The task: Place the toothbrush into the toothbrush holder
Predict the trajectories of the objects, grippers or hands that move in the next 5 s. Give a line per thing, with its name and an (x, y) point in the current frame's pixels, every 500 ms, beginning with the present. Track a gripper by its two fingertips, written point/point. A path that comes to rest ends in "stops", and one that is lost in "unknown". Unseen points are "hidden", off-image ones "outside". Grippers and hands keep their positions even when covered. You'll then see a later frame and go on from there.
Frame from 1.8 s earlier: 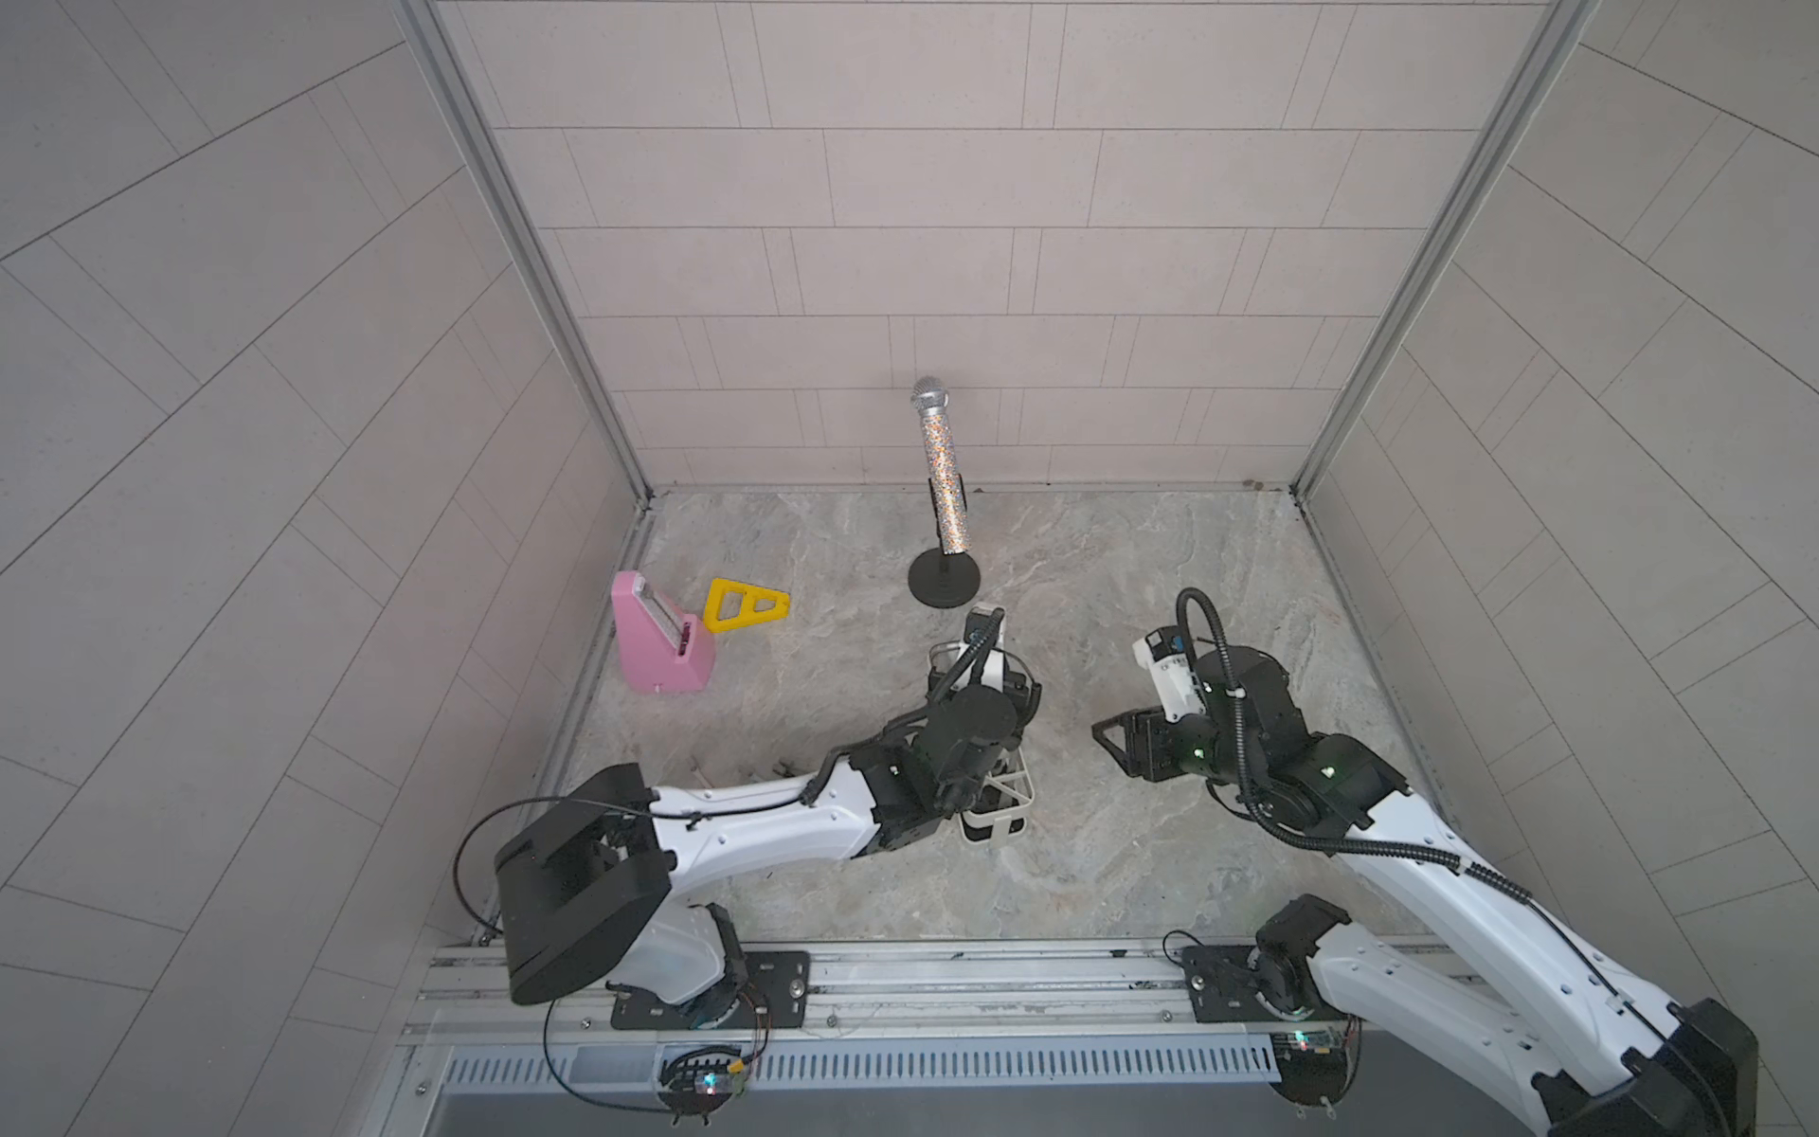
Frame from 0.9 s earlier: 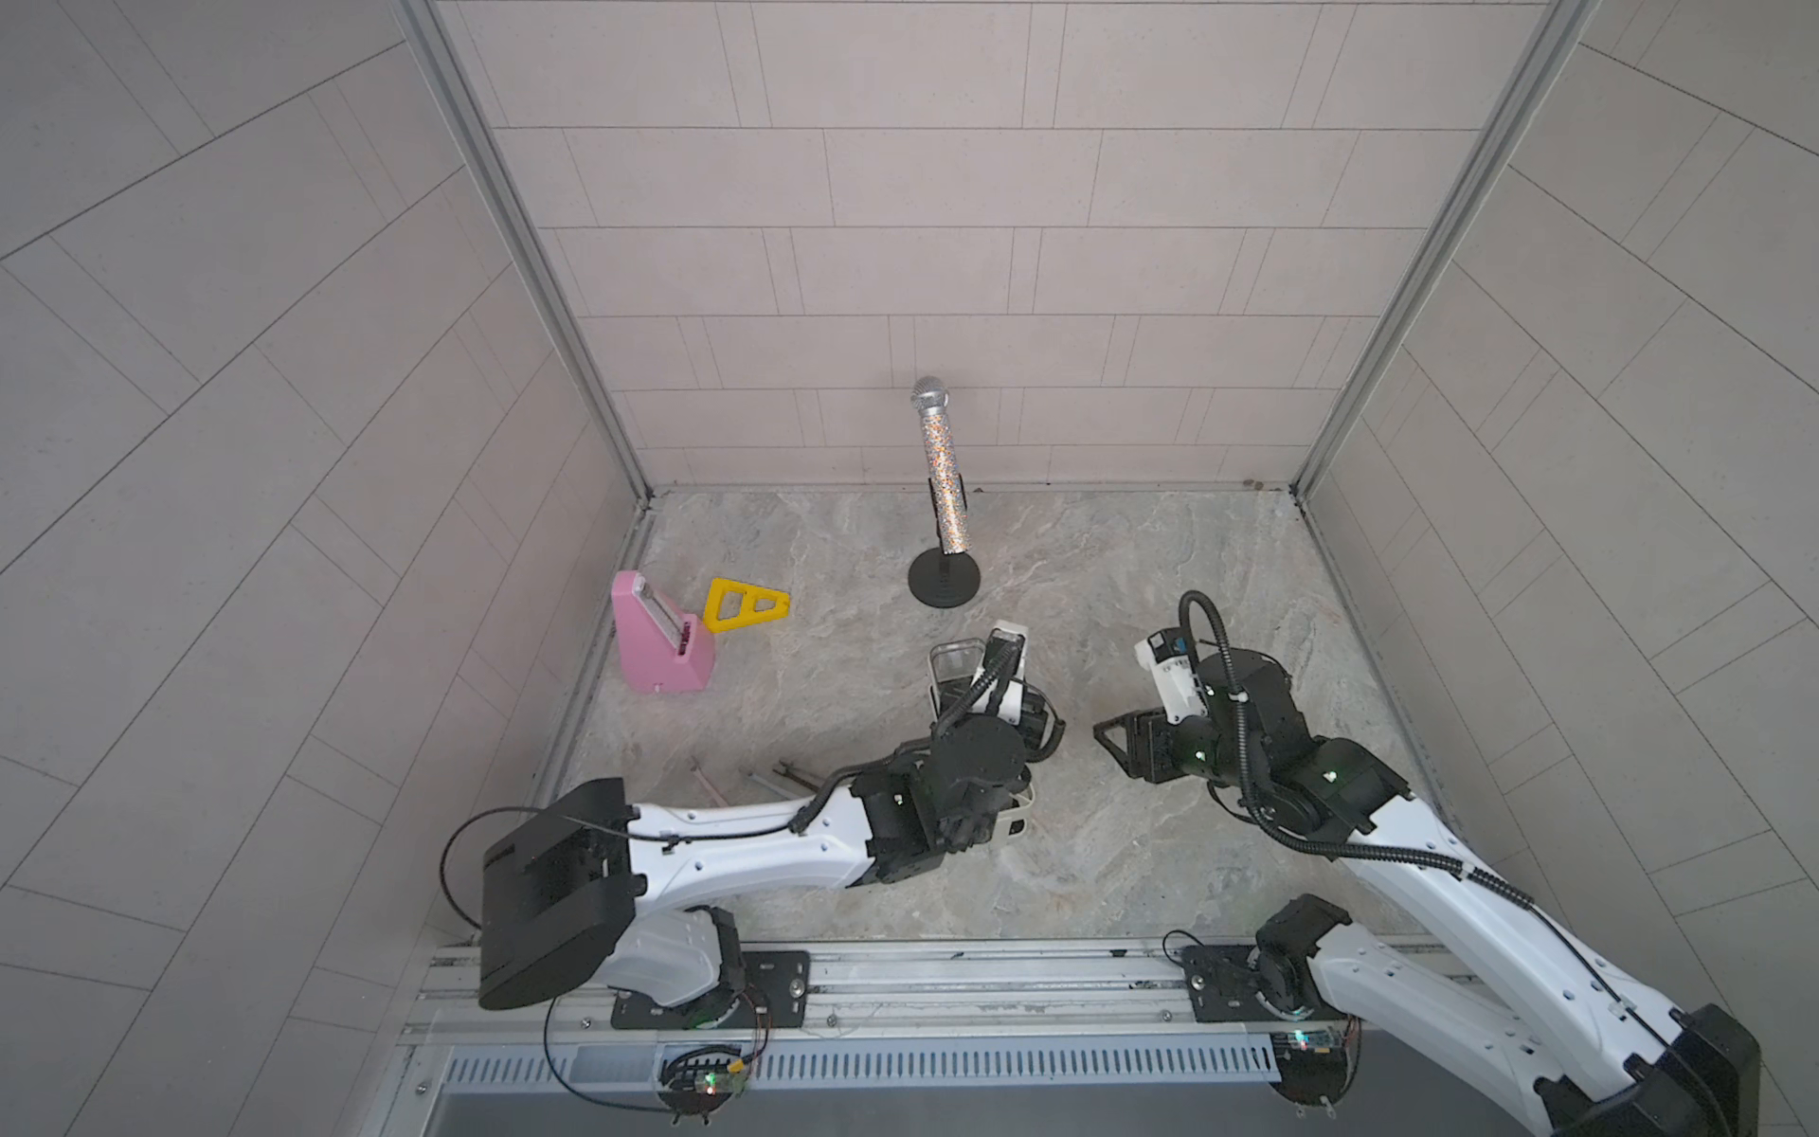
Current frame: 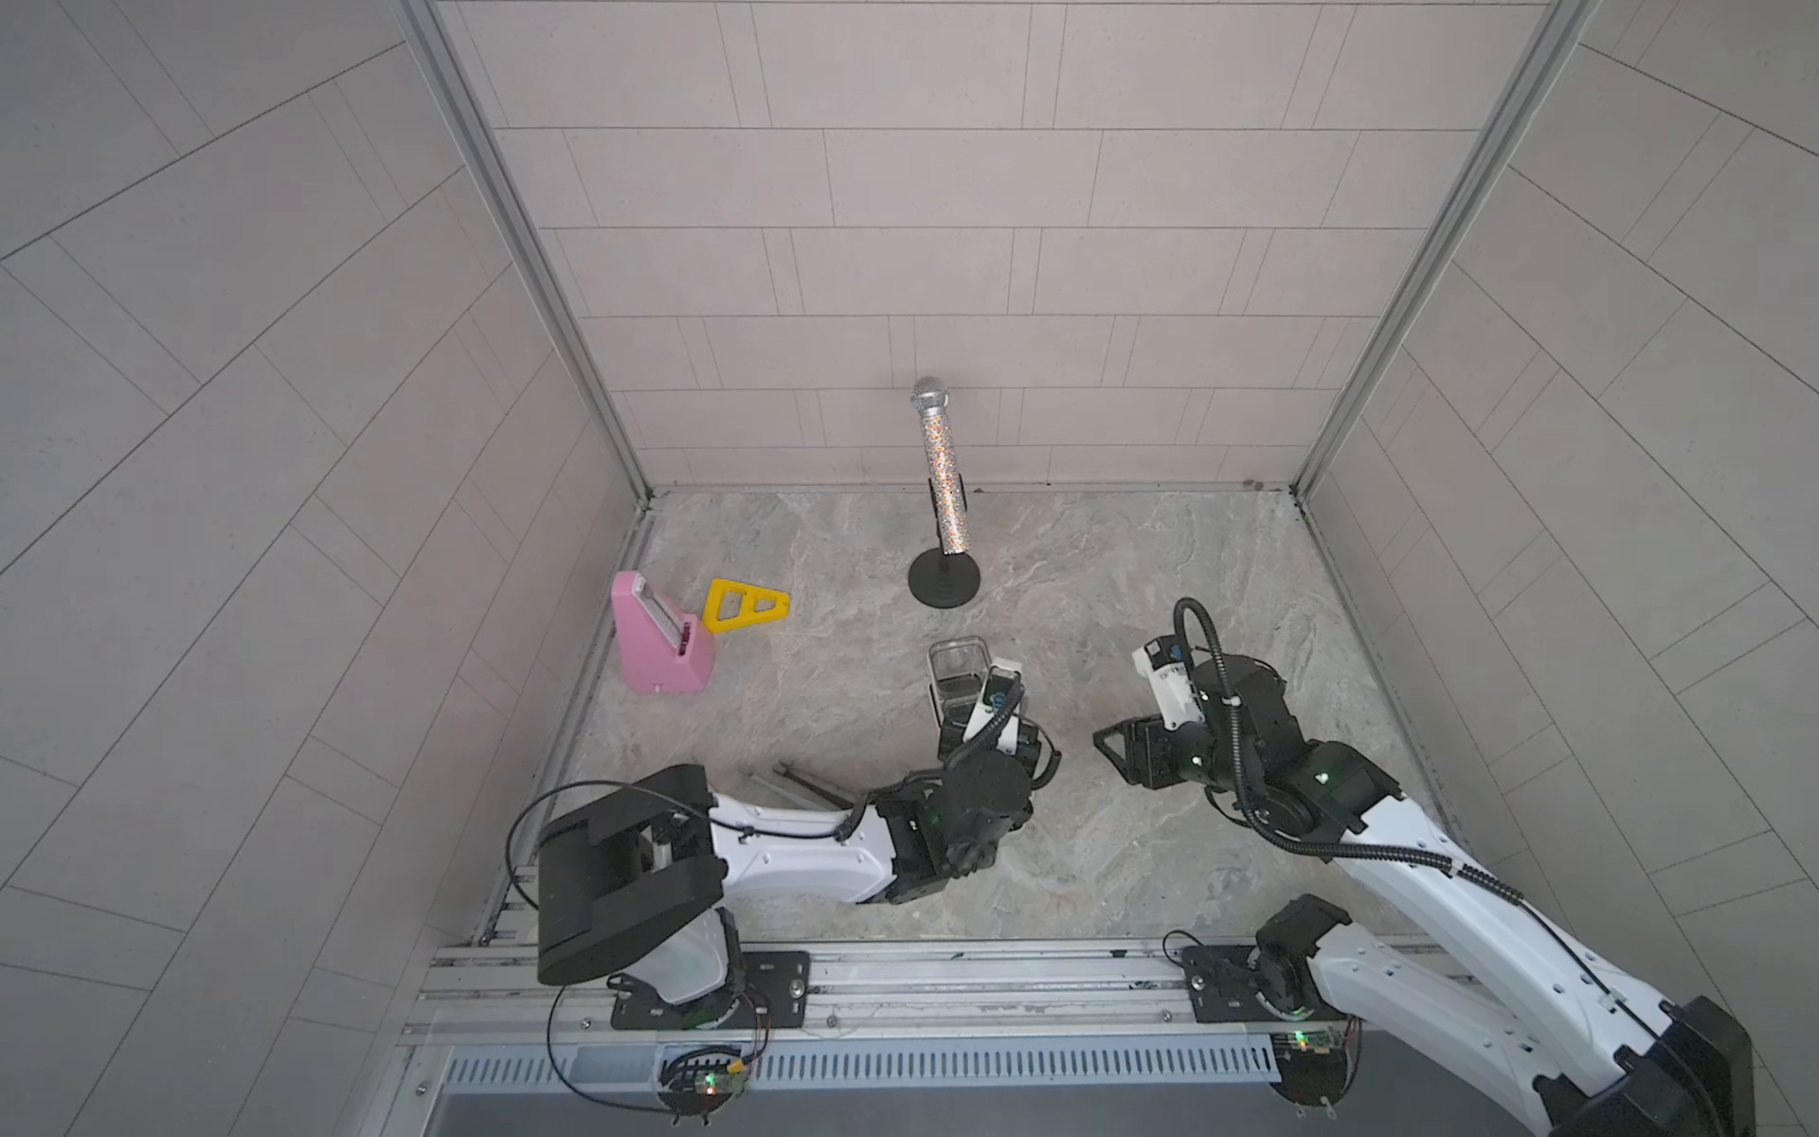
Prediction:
clear toothbrush holder: (978, 736) (978, 736) (978, 736) (978, 736) (978, 736) (978, 736) (975, 715) (974, 691) stops
left gripper: (1026, 748)/(1057, 756) (1010, 750)/(1041, 761) (961, 739)/(992, 748) (920, 770)/(945, 799) (912, 768)/(924, 805) (931, 728)/(942, 759) (935, 690)/(938, 719) (936, 665)/(940, 692) (929, 664)/(936, 690) (869, 674)/(881, 700) (795, 692)/(810, 717)
right gripper: (1091, 733)/(1120, 773) (1091, 736)/(1120, 776) (1091, 736)/(1120, 776) (1089, 752)/(1118, 787) (1078, 795)/(1107, 824) (1032, 756)/(1042, 779) (1016, 719)/(1021, 739) (1014, 689)/(1020, 706) (1030, 679)/(1043, 698) (1045, 685)/(1067, 712) (925, 768)/(958, 802)

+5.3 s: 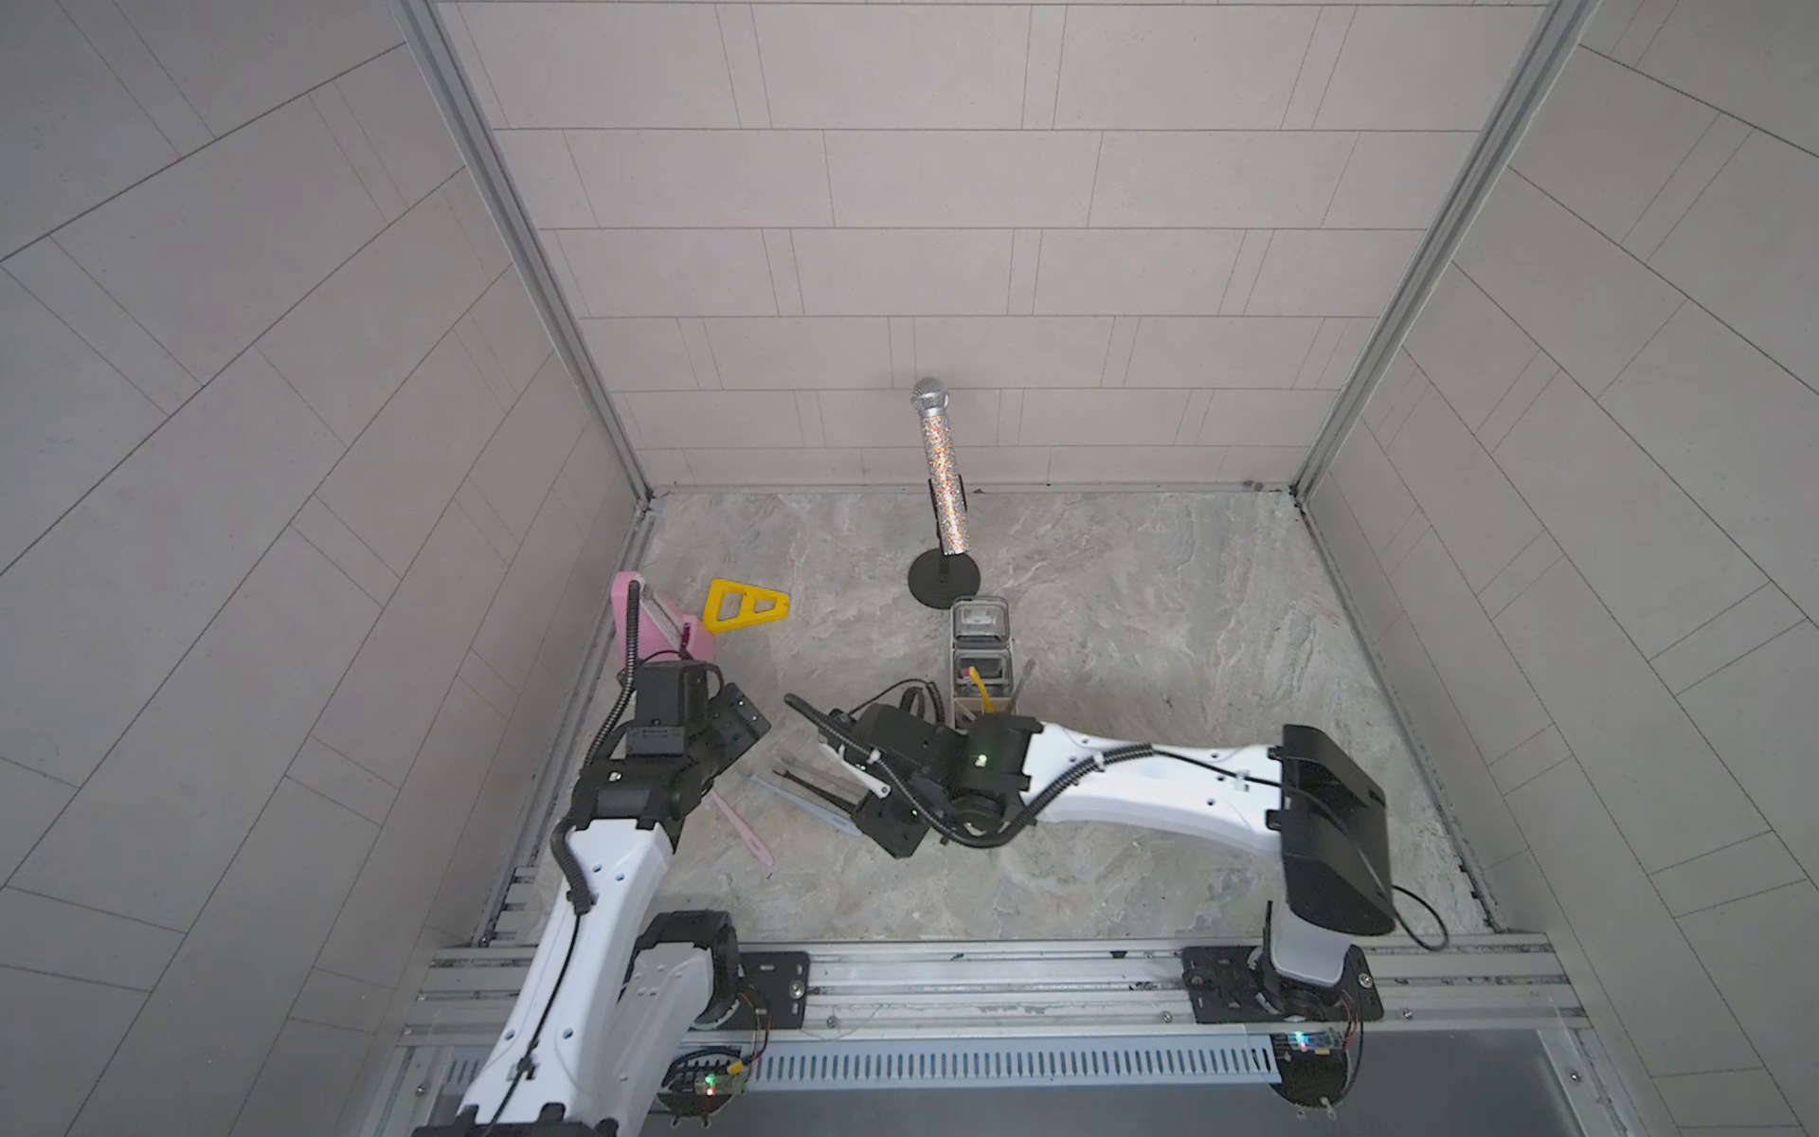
left gripper: (750, 702)/(767, 728) (749, 705)/(766, 730) (748, 707)/(765, 733) (753, 705)/(770, 732) (759, 702)/(776, 731) (767, 699)/(779, 728) (759, 702)/(773, 728) (762, 702)/(776, 728) (781, 698)/(792, 725) (800, 694)/(809, 722) (821, 691)/(824, 719)
right gripper: (853, 819)/(892, 856) (850, 807)/(887, 841) (847, 795)/(882, 827) (847, 792)/(882, 823) (847, 790)/(884, 821) (844, 779)/(881, 813) (833, 787)/(867, 819) (841, 759)/(873, 790) (841, 752)/(872, 786) stops

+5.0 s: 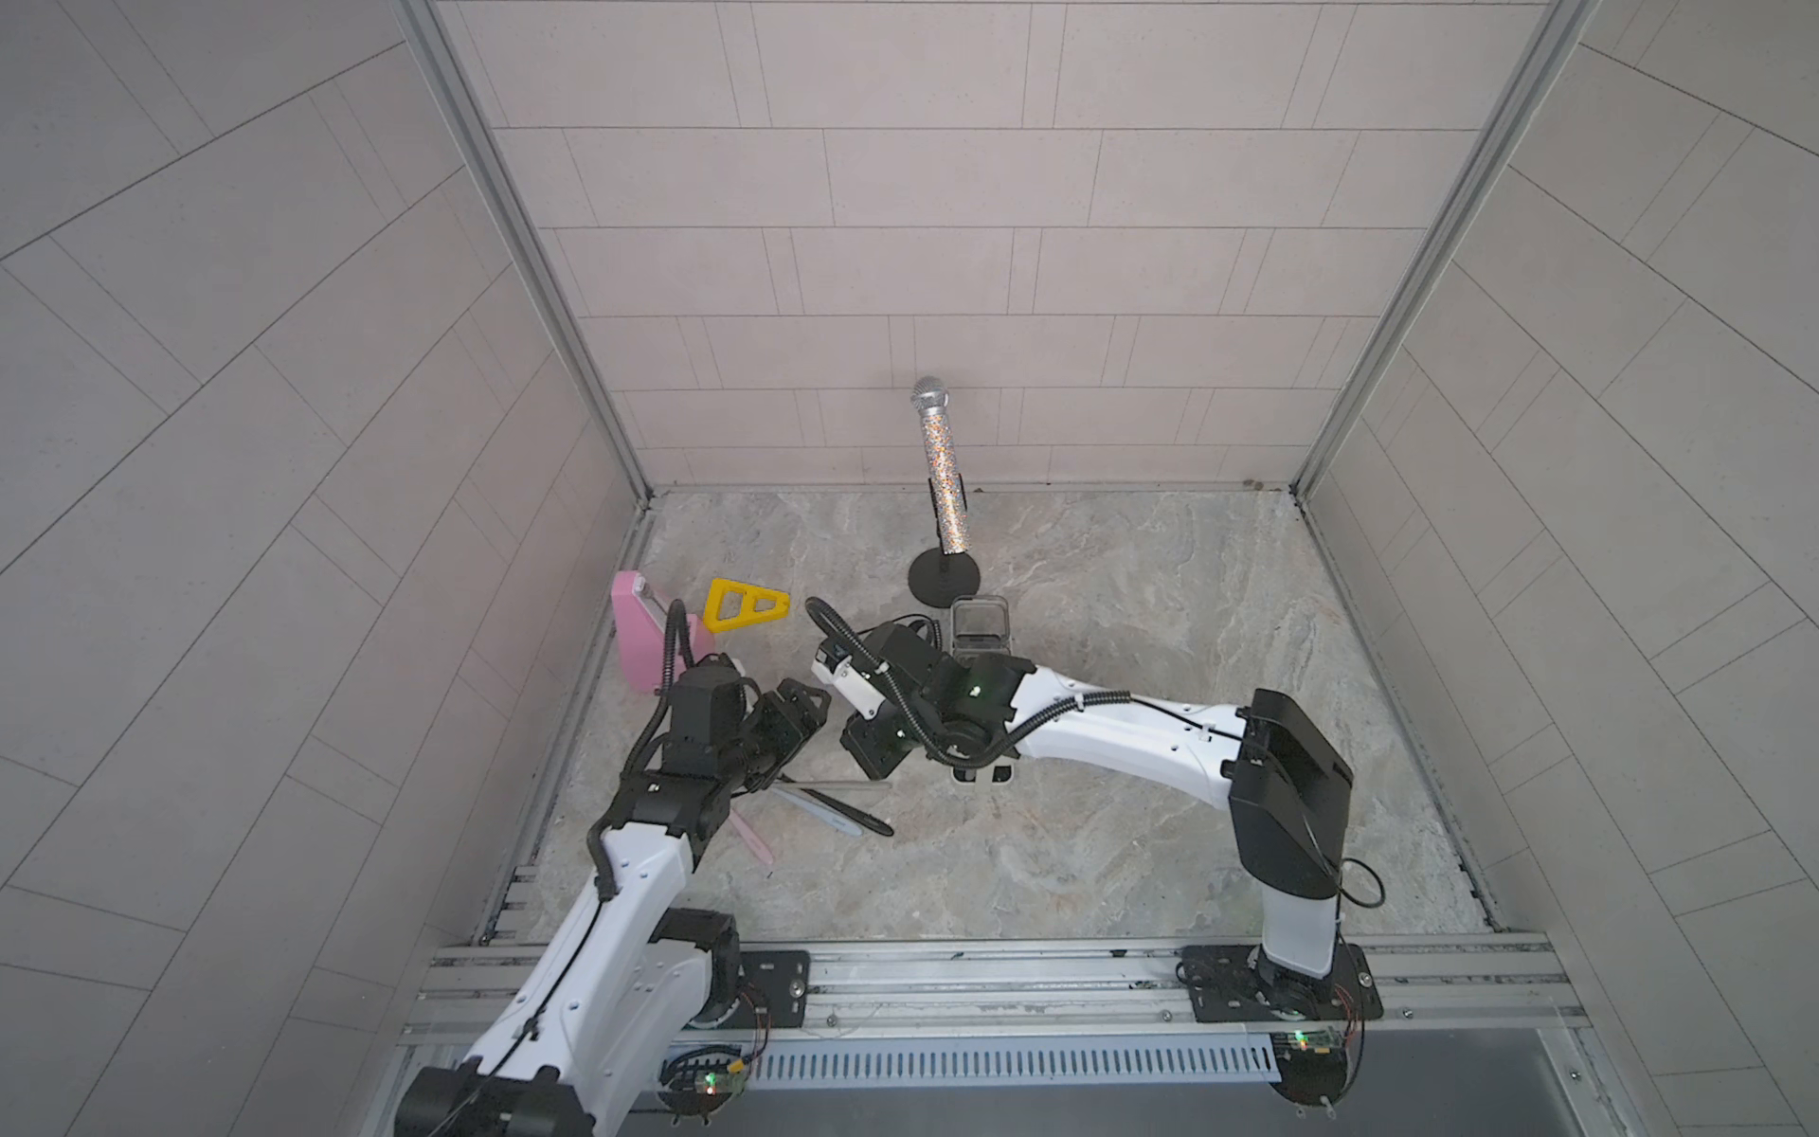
black toothbrush: (833, 804) (833, 804) (838, 800) (854, 788) (855, 787) (864, 778) (863, 772) (859, 767) (856, 769) (866, 770) (872, 777)
pink toothbrush: (733, 819) (733, 819) (735, 818) (739, 816) (771, 776) (797, 758) (804, 753) (792, 758) (753, 773) stops
left gripper: (819, 691)/(824, 719) (785, 701)/(794, 726) (763, 719)/(776, 741) (775, 751)/(787, 771) (789, 708)/(800, 731) (817, 687)/(828, 709) (802, 699)/(811, 721) stops
right gripper: (841, 739)/(870, 779) (845, 789)/(878, 825) (848, 820)/(884, 854) (850, 805)/(884, 840) (860, 810)/(895, 844) (873, 803)/(904, 837) (873, 791)/(901, 822) (849, 770)/(880, 802) (854, 773)/(884, 807) (867, 777)/(896, 811) (874, 781)/(903, 815)

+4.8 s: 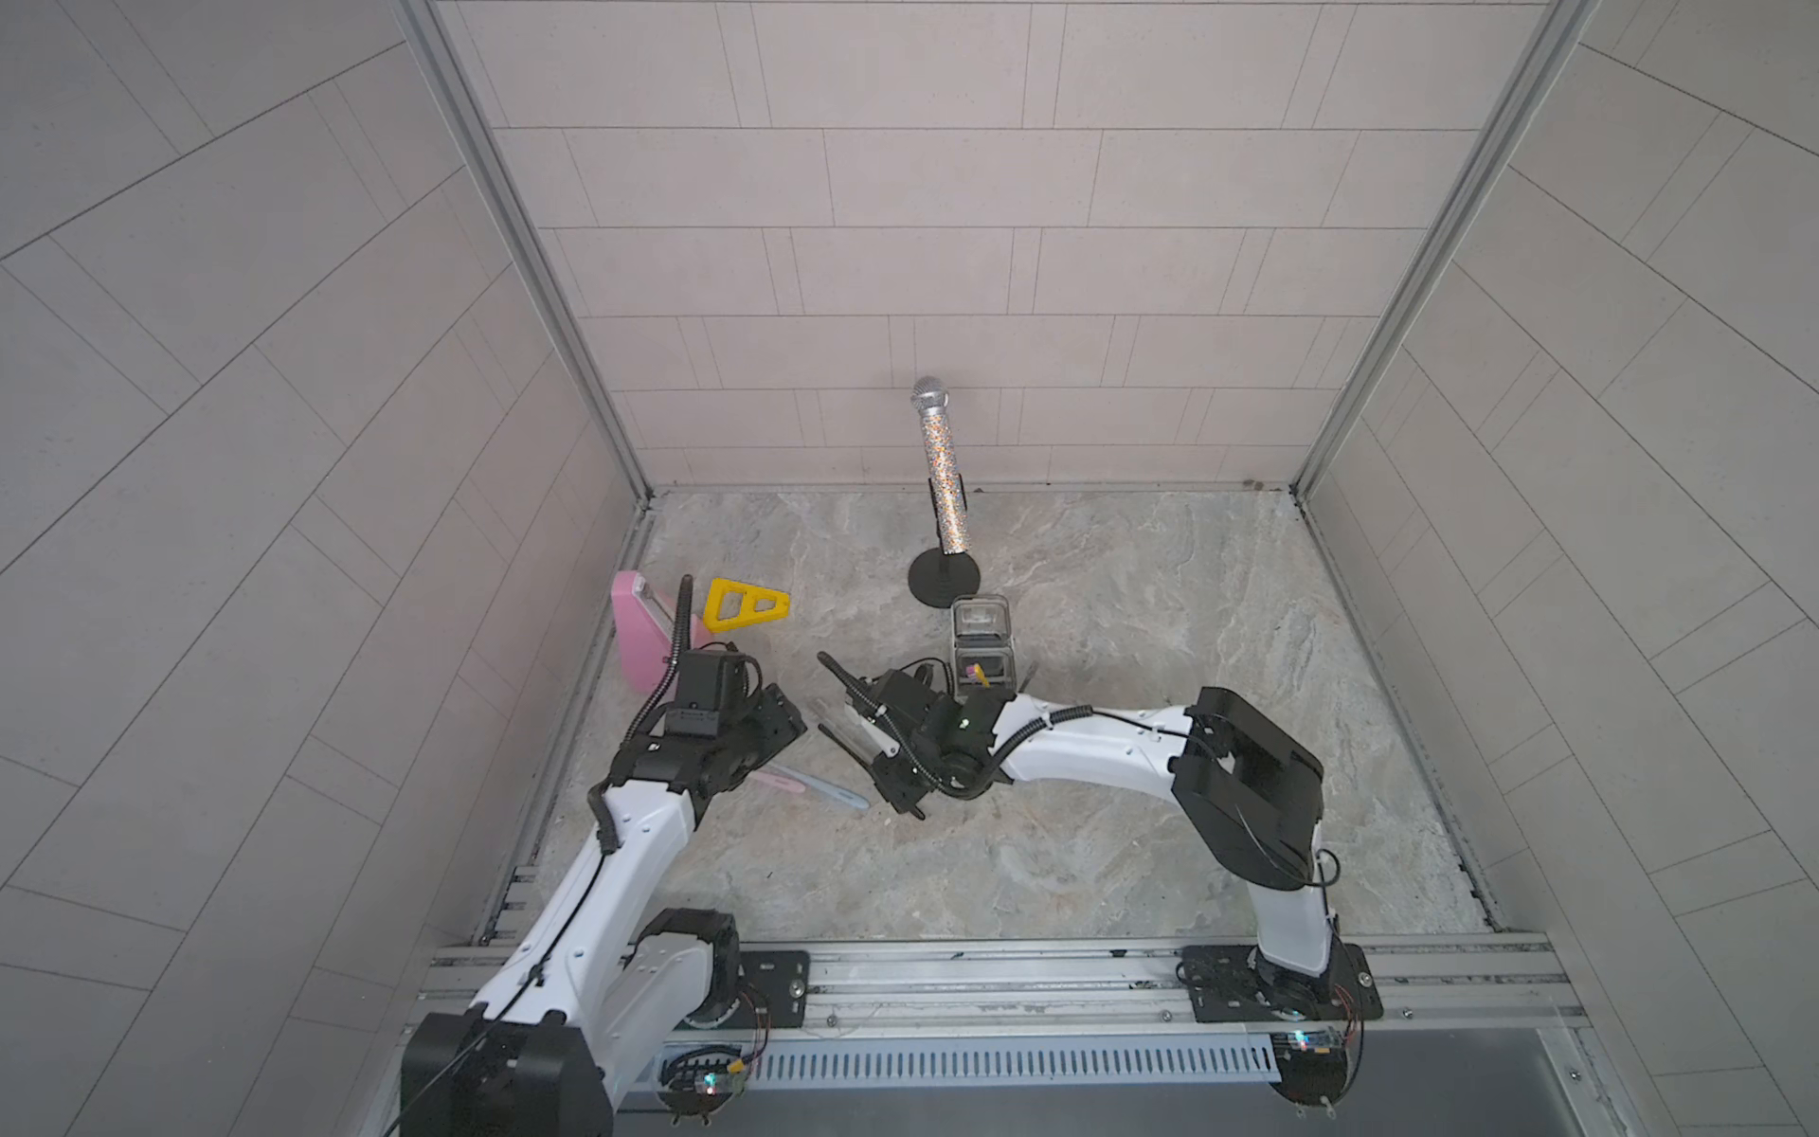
left gripper: (793, 705)/(807, 728) (795, 705)/(807, 728) (796, 705)/(807, 728) (798, 704)/(809, 727) (816, 698)/(828, 724) (844, 695)/(855, 720) (837, 699)/(846, 722) (838, 691)/(847, 715) (861, 671)/(875, 695) (963, 675)/(990, 678) (977, 684)/(1008, 687)
right gripper: (873, 779)/(901, 813) (877, 783)/(905, 817) (861, 779)/(892, 813) (857, 781)/(888, 815) (870, 771)/(898, 806) (867, 765)/(897, 805) (860, 777)/(893, 814) (877, 766)/(913, 804) (953, 720)/(988, 762) (1050, 691)/(1086, 733) (1054, 704)/(1088, 747)

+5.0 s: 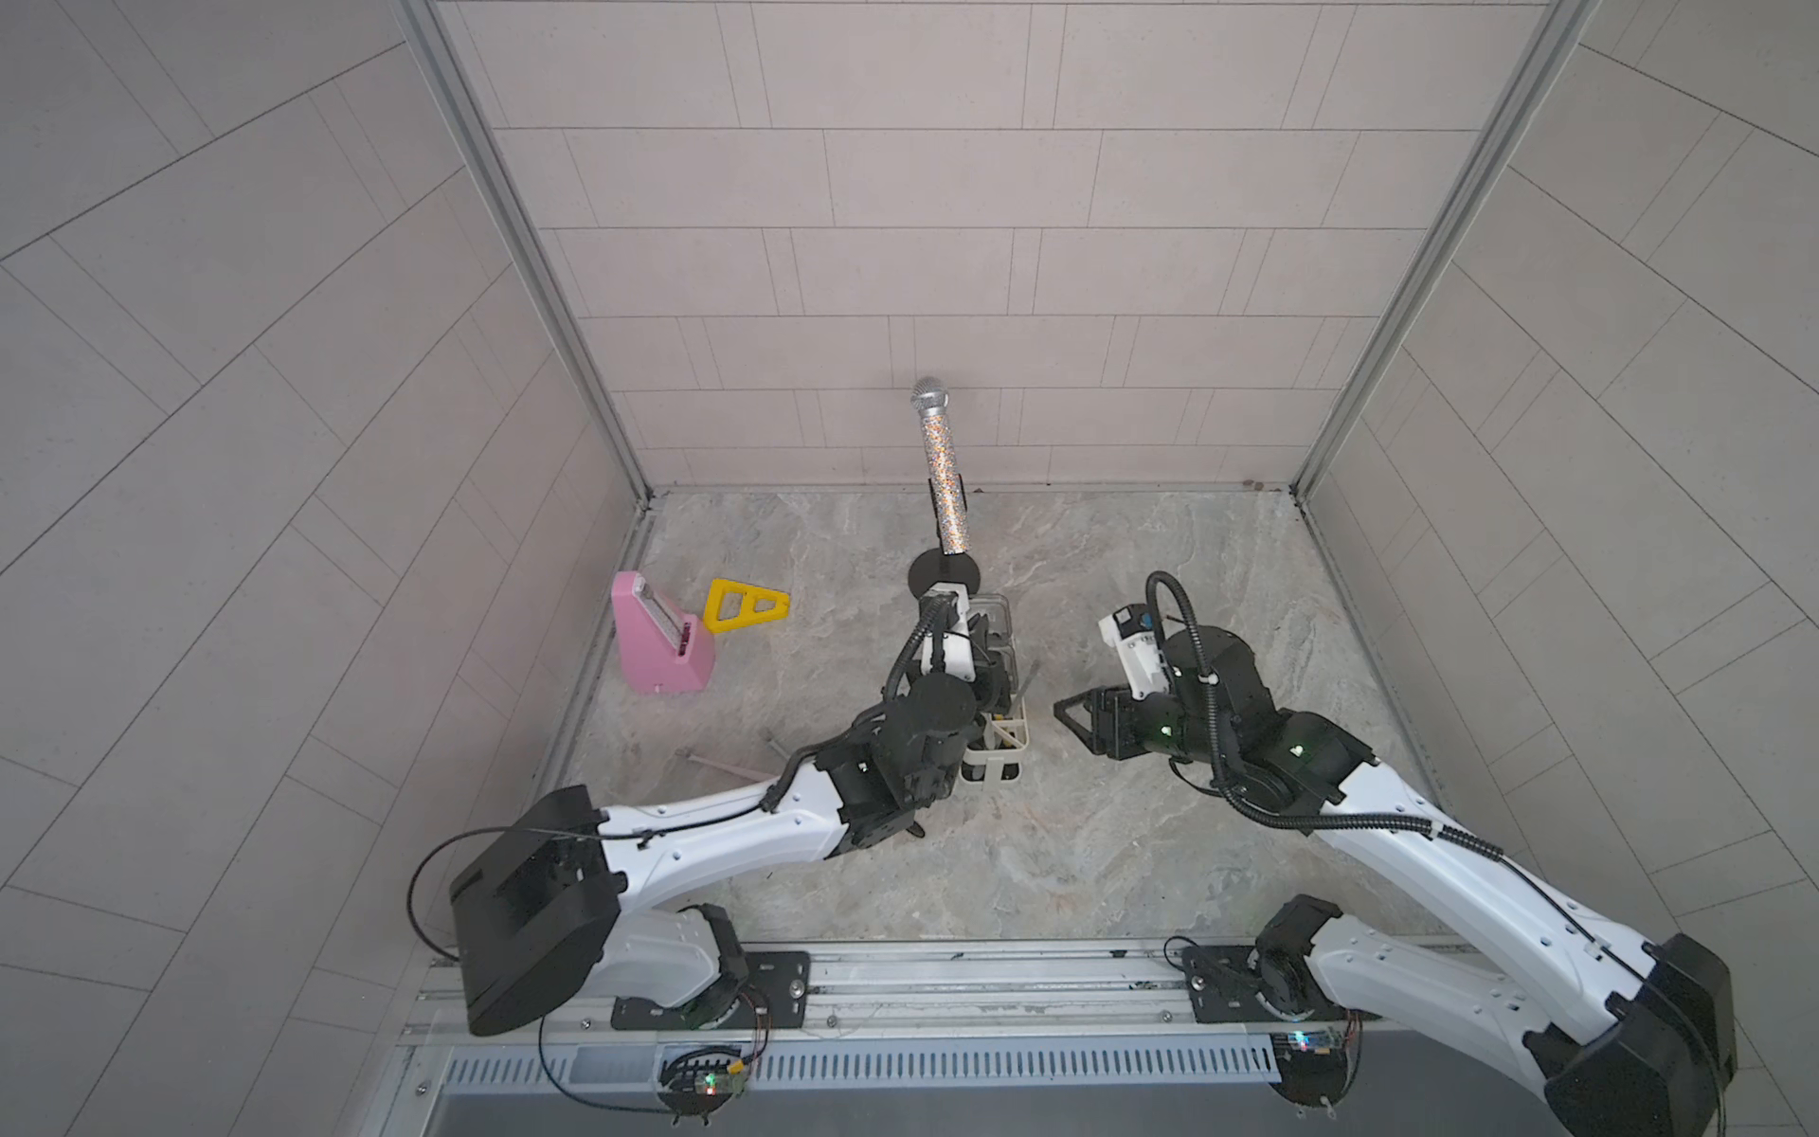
left gripper: (978, 685)/(1009, 688) (981, 700)/(1012, 705) (981, 706)/(1012, 712) (978, 711)/(1010, 716) (947, 704)/(976, 715) (854, 679)/(873, 711) (792, 701)/(807, 733) (775, 710)/(787, 741) (775, 711)/(787, 742) (794, 706)/(804, 736) (809, 709)/(812, 738)
right gripper: (1054, 705)/(1088, 748) (1054, 708)/(1088, 750) (1052, 710)/(1086, 750) (1054, 711)/(1088, 751) (1049, 722)/(1088, 767) (1006, 765)/(1062, 820) (891, 830)/(939, 873) (864, 828)/(905, 864) (864, 824)/(904, 858) (859, 810)/(897, 845) (852, 796)/(889, 836)

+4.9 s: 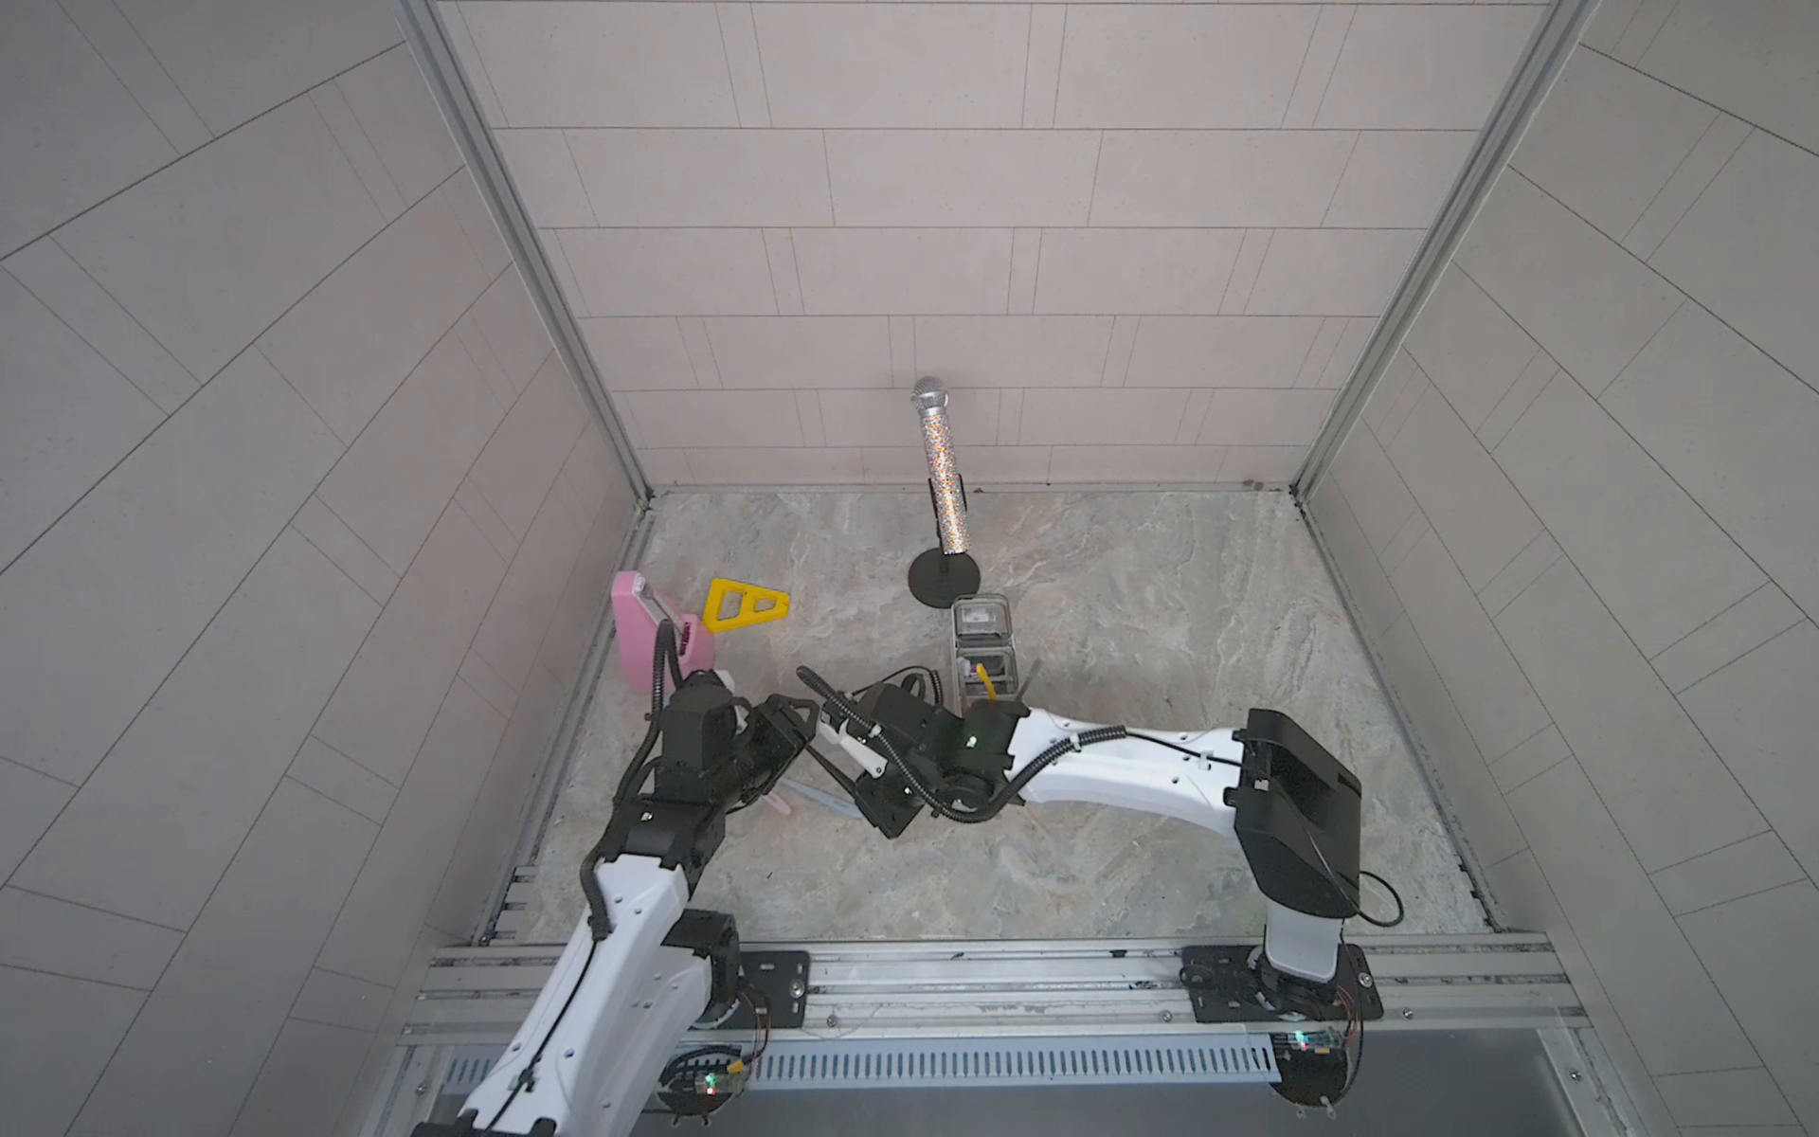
black toothbrush: (850, 787) (844, 793) (832, 793) (807, 810) (793, 821) (790, 820) (785, 821) (785, 821) (785, 821) (787, 821) (821, 824)
left gripper: (810, 708)/(813, 736) (807, 713)/(807, 745) (809, 711)/(807, 745) (805, 714)/(805, 745) (800, 728)/(808, 755) (805, 741)/(815, 767) (813, 748)/(821, 773) (841, 739)/(844, 773) (864, 753)/(861, 787) (869, 753)/(852, 780) (870, 756)/(841, 772)
right gripper: (853, 796)/(890, 836) (850, 799)/(887, 839) (848, 799)/(887, 839) (845, 804)/(885, 842) (842, 814)/(875, 849) (836, 791)/(860, 819) (824, 767)/(844, 787) (847, 753)/(881, 782) (870, 765)/(909, 793) (884, 769)/(926, 798) (896, 773)/(941, 806)

